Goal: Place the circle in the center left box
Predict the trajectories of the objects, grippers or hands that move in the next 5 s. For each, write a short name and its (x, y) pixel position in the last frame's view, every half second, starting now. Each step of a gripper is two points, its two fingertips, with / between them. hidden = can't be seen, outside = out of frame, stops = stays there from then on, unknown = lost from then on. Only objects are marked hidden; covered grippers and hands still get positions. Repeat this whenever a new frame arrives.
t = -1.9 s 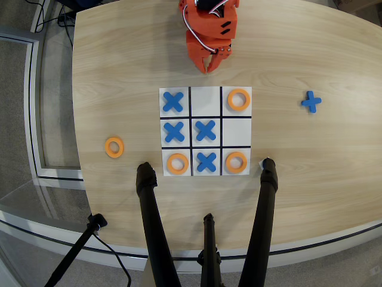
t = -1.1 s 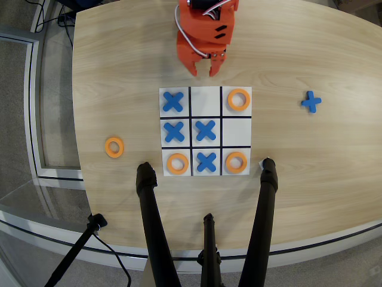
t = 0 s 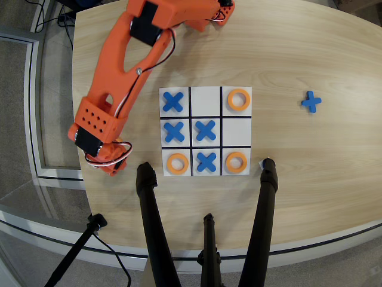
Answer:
orange ring: (114, 147) hidden hidden hidden hidden (212, 120) (230, 118) (244, 127) (240, 133) (237, 132) (235, 132)
gripper: (113, 157)/(121, 165) (118, 150)/(126, 157) (117, 147)/(125, 154) (120, 144)/(121, 145) (138, 147)/(140, 149) (201, 135)/(204, 136) (243, 116)/(246, 116) (253, 131)/(255, 131) (247, 133)/(250, 133) (243, 133)/(246, 133) (245, 139)/(255, 141)

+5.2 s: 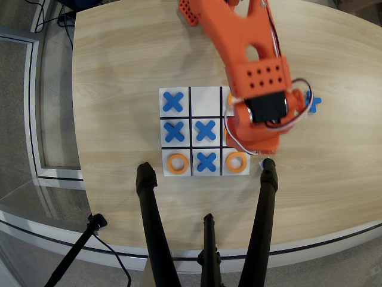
gripper: (244, 148)/(257, 149) (225, 104)/(239, 104) (213, 88)/(224, 88) (205, 70)/(205, 70) (158, 45)/(158, 45) (151, 8)/(151, 8) stops

